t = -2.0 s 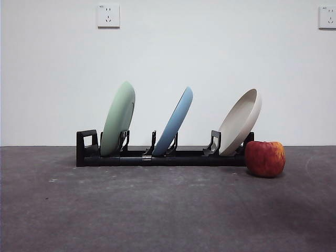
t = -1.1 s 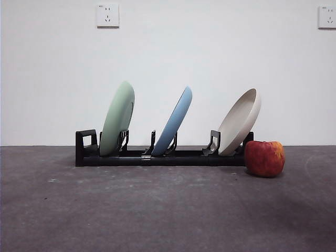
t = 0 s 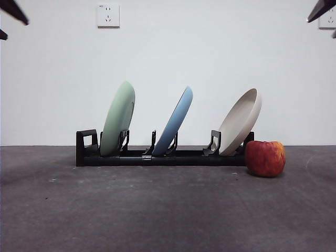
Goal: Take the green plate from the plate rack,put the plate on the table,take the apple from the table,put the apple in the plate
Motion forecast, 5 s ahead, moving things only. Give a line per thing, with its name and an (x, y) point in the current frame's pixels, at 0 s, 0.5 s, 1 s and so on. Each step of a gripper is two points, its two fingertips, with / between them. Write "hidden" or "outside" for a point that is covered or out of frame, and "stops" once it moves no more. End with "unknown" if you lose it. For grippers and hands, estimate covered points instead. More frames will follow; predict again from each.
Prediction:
green plate: (118, 119) (118, 119) (118, 119) (118, 119) (118, 119) (119, 110) (122, 87) (84, 5) (80, 11) (130, 120) (157, 185)
left gripper: (7, 38)/(28, 24) (56, 33)/(83, 11) (95, 52)/(120, 36) (106, 77)/(131, 64) (111, 93)/(131, 83) (120, 80)/(130, 77) (130, 59)/(134, 59) outside outside (167, 105)/(173, 101) (191, 200)/(226, 173)
right gripper: (308, 22)/(332, 37) (303, 22)/(334, 40) (304, 23)/(335, 42) (304, 24)/(335, 42) (304, 25)/(335, 43) stops

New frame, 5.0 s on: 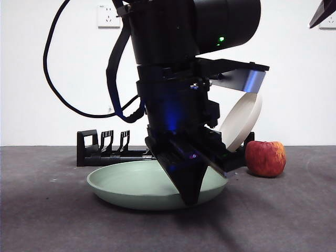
red apple: (265, 159) (265, 159) (265, 159) (265, 159) (261, 144) (233, 100) (174, 105) (169, 167) stops
left gripper: (191, 205)/(226, 176) (182, 87)/(224, 98) outside outside outside outside outside outside outside outside outside
right gripper: (310, 28)/(335, 46) (298, 18)/(335, 34) (253, 72)/(294, 80) (240, 139)/(283, 137) (244, 151)/(278, 147) (214, 107)/(251, 105) (152, 111)/(193, 113) (147, 176)/(191, 171) (143, 173)/(192, 171) (149, 113)/(194, 118) (188, 15)/(223, 28)

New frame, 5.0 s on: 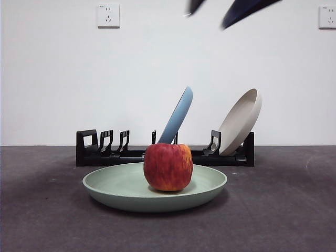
right gripper: (188, 15)/(223, 28) outside (298, 18)/(301, 20) (298, 19)/(301, 21) (298, 20)/(301, 21) (299, 20)/(302, 22) (300, 18)/(303, 20) (306, 13)/(309, 15) (309, 10)/(312, 13) outside outside

